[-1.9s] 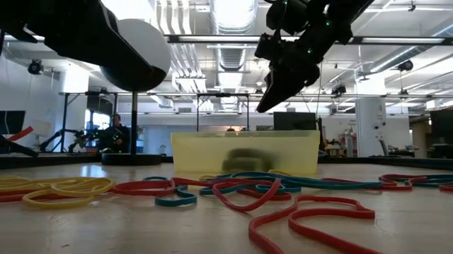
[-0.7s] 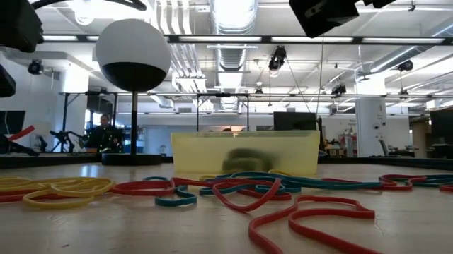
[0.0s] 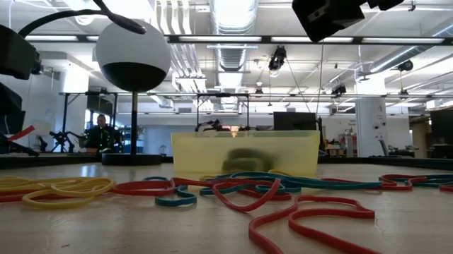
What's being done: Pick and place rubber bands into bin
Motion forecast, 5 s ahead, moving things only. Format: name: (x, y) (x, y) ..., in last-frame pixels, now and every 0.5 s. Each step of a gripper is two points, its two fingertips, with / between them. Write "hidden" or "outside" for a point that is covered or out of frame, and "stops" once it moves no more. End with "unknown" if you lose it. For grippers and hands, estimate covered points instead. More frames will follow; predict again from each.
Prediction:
yellow rubber band: (7, 185) (7, 185) (7, 185) (5, 184) (35, 170) (116, 138) (197, 105) (221, 109) (239, 155) stops
robot's left gripper: outside outside outside outside (27, 104)/(27, 104) (150, 44)/(150, 44) (213, 41)/(213, 41) (226, 71)/(226, 71) (230, 87)/(232, 88) (204, 70)/(205, 70) (175, 44)/(177, 43)
robot's right gripper: outside/(333, 15) outside/(333, 15) outside/(340, 18) (386, 18)/(352, 35) (383, 37)/(351, 51) (369, 41)/(341, 53) (368, 41)/(339, 52) (369, 43)/(341, 54) (370, 46)/(342, 57) (353, 72)/(332, 79) (333, 90)/(308, 95)

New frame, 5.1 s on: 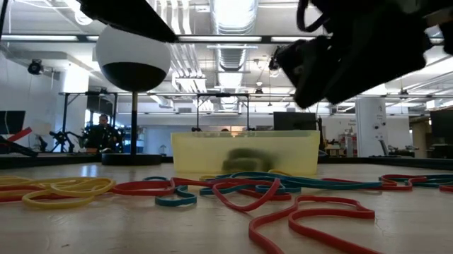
teal rubber band: (309, 181) (309, 181) (309, 181) (309, 181) (309, 182) (309, 182) (315, 169) (300, 114) (282, 98) (269, 123) (256, 148)
robot's left gripper: (170, 38)/(172, 37) (161, 25)/(163, 24) (161, 25)/(162, 24) (161, 26)/(162, 24) (159, 29)/(160, 28) (160, 29)/(161, 28) (158, 34)/(159, 34) (157, 35)/(158, 35) (158, 34)/(158, 34) (157, 36)/(158, 36) (156, 38)/(157, 38)
robot's right gripper: (322, 106)/(298, 110) (305, 170)/(290, 169) (312, 180)/(301, 179) (313, 184)/(305, 182) (316, 189)/(308, 187) (316, 192)/(309, 191) (310, 188)/(310, 188) (286, 65)/(286, 65) (263, 54)/(263, 54) (257, 110)/(257, 110) (261, 130)/(260, 129)

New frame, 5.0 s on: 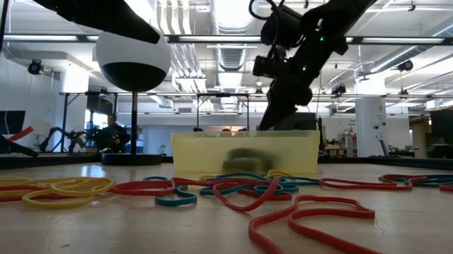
teal rubber band: (256, 148) (254, 151) (252, 153) stops
robot's left gripper: (156, 38)/(157, 38) (115, 79)/(105, 77) (89, 112)/(85, 108) (80, 156)/(77, 155) (69, 172)/(65, 174) (68, 176)/(64, 179) (65, 178)/(65, 178) (80, 161)/(80, 161) (72, 165)/(71, 166) (75, 172)/(72, 173) (76, 176)/(75, 177)
robot's right gripper: (261, 130)/(260, 129) (295, 69)/(285, 75) (343, 34)/(325, 44) (348, 38)/(329, 47) (345, 35)/(328, 44) (346, 42)/(331, 49) (349, 55)/(334, 61) (348, 56)/(335, 61) stops

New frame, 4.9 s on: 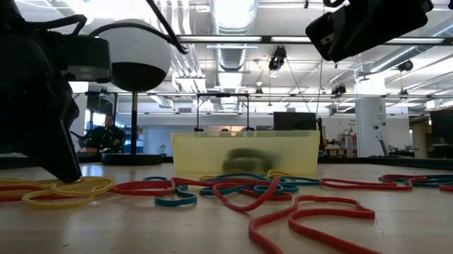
yellow rubber band: (65, 184) (68, 180) (72, 175) (75, 151) (144, 88) (207, 65) (229, 98) (239, 136) (242, 154) stops
robot's left gripper: (76, 176)/(74, 177) (78, 187)/(76, 189) (79, 178)/(79, 178) (96, 125)/(96, 125) (141, 49)/(141, 49) (203, 16)/(203, 16) (227, 66)/(227, 66) (229, 91)/(230, 91) (224, 81)/(228, 82) (187, 61)/(188, 60) (171, 56)/(171, 56)
robot's right gripper: (345, 54)/(334, 59) (346, 58)/(335, 62) (346, 61)/(337, 65) (347, 61)/(337, 65) (344, 58)/(335, 62) (343, 57)/(334, 61) (342, 62)/(334, 65) (343, 64)/(335, 67) (343, 67)/(336, 70) (305, 78)/(299, 80) (271, 157)/(267, 156)

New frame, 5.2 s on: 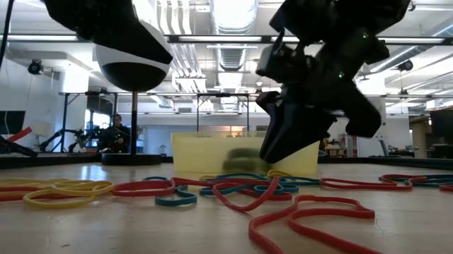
yellow rubber band: (251, 176) (251, 176) (251, 176) (251, 176) (253, 174) (259, 148) (265, 95) (263, 109) (268, 126) (251, 155) (251, 155)
robot's left gripper: (169, 59)/(169, 60) (165, 67)/(166, 68) stops
robot's right gripper: (265, 163)/(262, 161) (274, 172)/(268, 168) (277, 177)/(270, 172) (277, 179)/(274, 177) (277, 177)/(277, 177) (269, 123)/(269, 123) (255, 55)/(255, 55) (256, 78)/(256, 78) (262, 95)/(262, 95) (267, 95)/(265, 96) (322, 81)/(310, 88)

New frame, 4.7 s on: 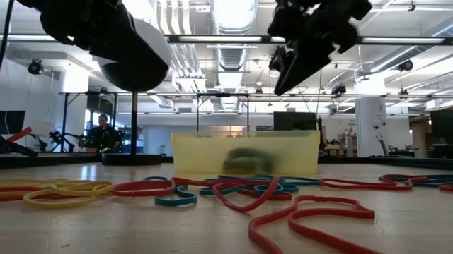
red rubber band: (366, 184) (366, 184) (366, 184) (366, 184) (365, 184) (365, 184) (363, 184) (358, 182) (353, 181) stops
robot's right gripper: (283, 91)/(277, 95) (345, 99)/(332, 104) (337, 115)/(327, 120) (346, 182)/(336, 182) (345, 191)/(335, 191) (335, 195)/(328, 195) (324, 193)/(324, 193) (308, 155)/(308, 155) (295, 108)/(295, 108) (336, 159)/(327, 156) (337, 166)/(322, 163)

